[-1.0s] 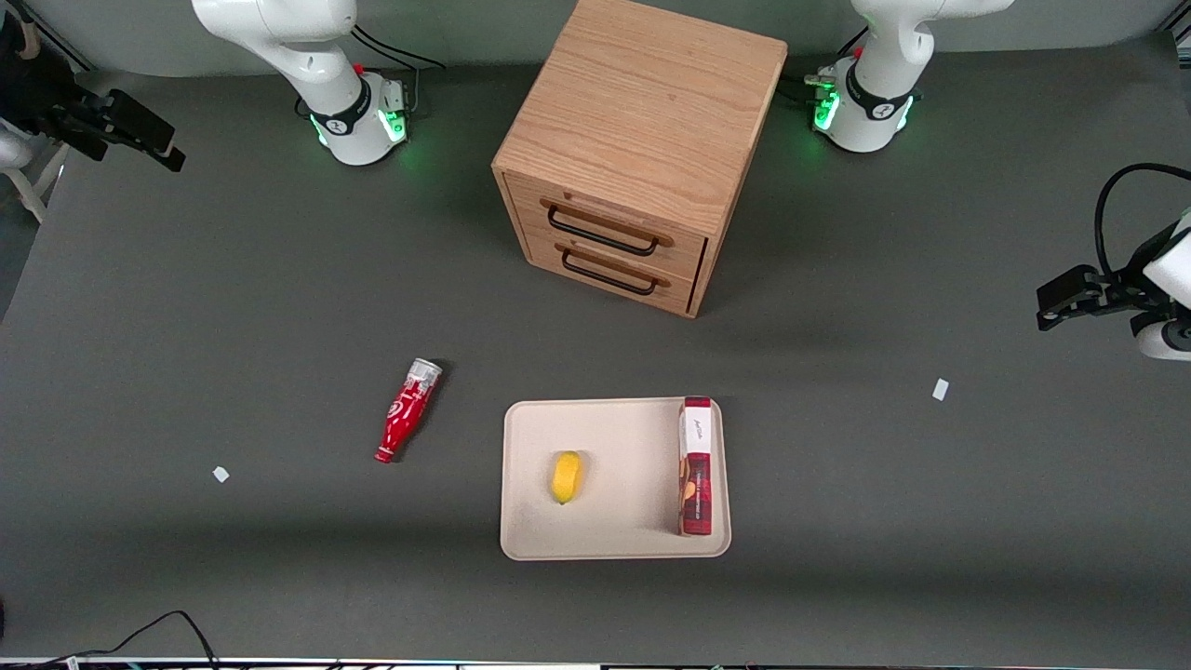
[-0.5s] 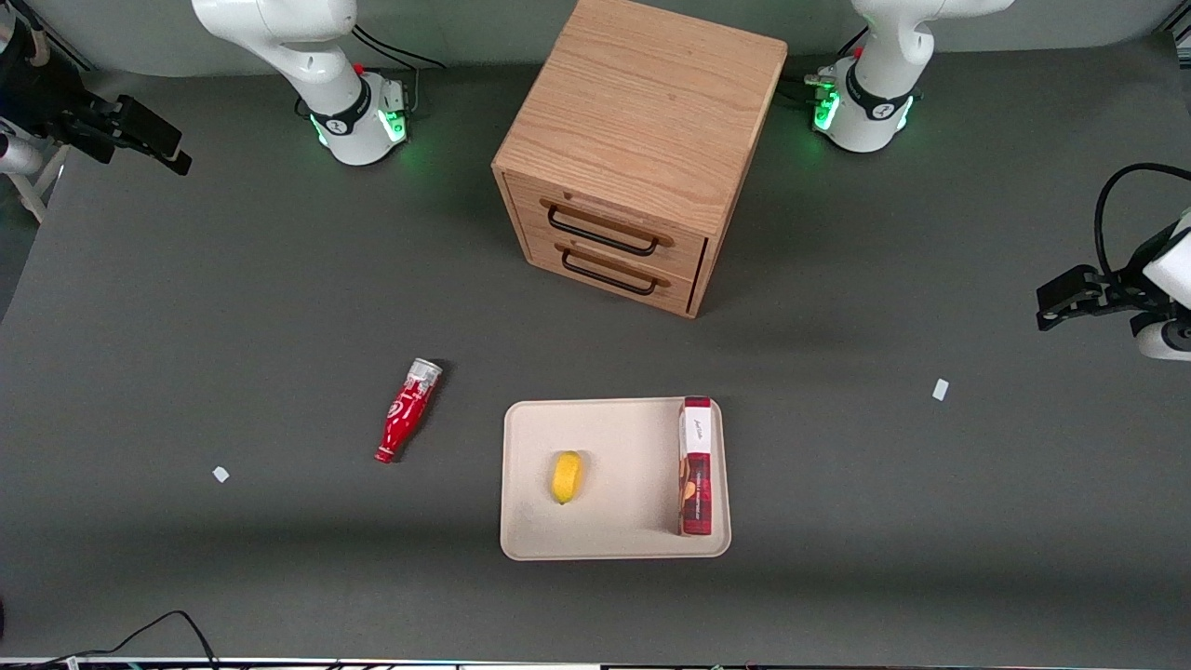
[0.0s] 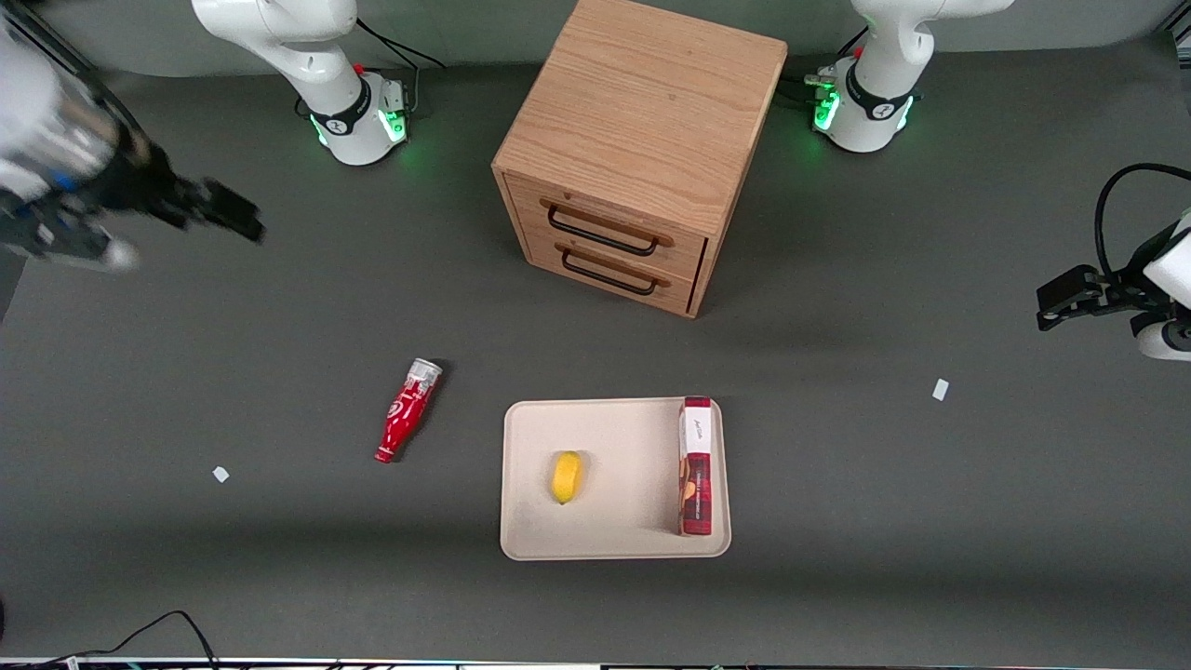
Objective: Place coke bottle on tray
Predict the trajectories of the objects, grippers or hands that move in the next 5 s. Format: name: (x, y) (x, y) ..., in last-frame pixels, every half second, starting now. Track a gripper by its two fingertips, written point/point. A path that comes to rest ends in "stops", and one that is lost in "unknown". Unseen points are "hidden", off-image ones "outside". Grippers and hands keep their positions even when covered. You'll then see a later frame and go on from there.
red coke bottle: (408, 408) (408, 408) (408, 408) (408, 409) (407, 414) (406, 418) (457, 442) (521, 470) (523, 475) (531, 475) (538, 476)
gripper: (190, 222)/(257, 233) (350, 351)/(398, 376) (393, 380)/(431, 406) (408, 391)/(430, 406) (372, 392)/(399, 405) (324, 367)/(362, 372) (473, 434)/(503, 440) (515, 451)/(542, 456) (511, 457)/(542, 463) (483, 454)/(532, 462) (320, 376)/(386, 388)

